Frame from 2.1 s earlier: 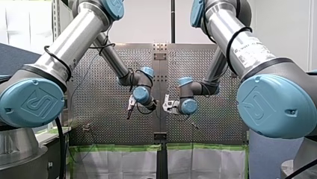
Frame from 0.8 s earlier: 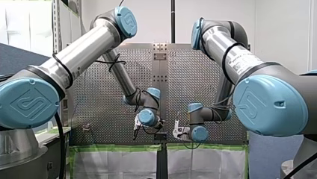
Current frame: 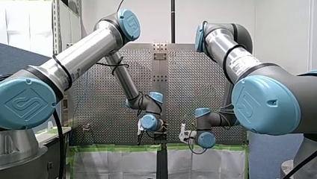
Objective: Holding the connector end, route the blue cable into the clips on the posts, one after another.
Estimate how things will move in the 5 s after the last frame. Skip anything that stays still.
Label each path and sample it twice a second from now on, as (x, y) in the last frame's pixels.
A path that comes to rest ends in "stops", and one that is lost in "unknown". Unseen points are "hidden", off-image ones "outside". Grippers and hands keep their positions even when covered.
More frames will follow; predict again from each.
thin blue cable: (117, 86) (119, 87) (121, 88) (123, 88) (125, 88) (128, 89) (130, 89) stops
robot's left gripper: (165, 127) (166, 133) (168, 140) (175, 140) (178, 130) (180, 134) (184, 133) (185, 134) (185, 134) (186, 133) (188, 135)
robot's right gripper: (193, 137) (197, 141) (202, 141) (208, 139) (212, 135) (220, 132) (221, 132) (220, 132) (222, 132) (223, 130) (223, 127)

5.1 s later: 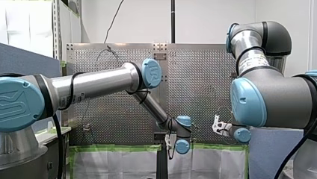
robot's left gripper: (188, 134) (188, 134) (190, 134) (194, 134) (194, 132) (192, 132) (192, 131) (191, 127) (191, 129) (190, 129) (188, 127)
robot's right gripper: (223, 126) (224, 125) (223, 125) (223, 125) (223, 125) (224, 120) (221, 120) (220, 119) stops

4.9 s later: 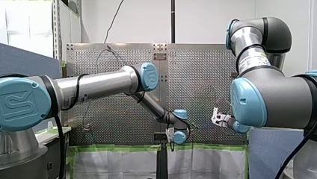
robot's left gripper: (188, 127) (185, 126) (183, 123) (181, 121) (182, 123) (182, 127) (186, 129) (191, 126) (191, 124) (189, 129) (191, 131)

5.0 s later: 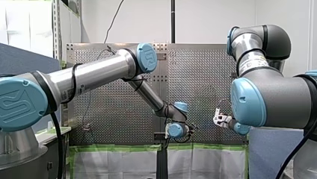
robot's left gripper: (191, 131) (194, 131) (194, 130) (194, 130) (194, 130) (193, 120) (189, 109) (185, 103) (181, 99) (177, 94) (172, 90)

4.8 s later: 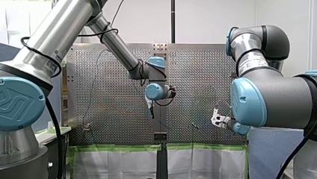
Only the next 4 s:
thin blue cable: (134, 89) (134, 89) (135, 89) (136, 89) (138, 88) (140, 88) stops
robot's left gripper: (174, 91) (169, 88) (162, 84) (152, 81) (143, 97) (139, 110) stops
robot's right gripper: (219, 119) (219, 119) (219, 119) (223, 113) (223, 102) (221, 95) stops

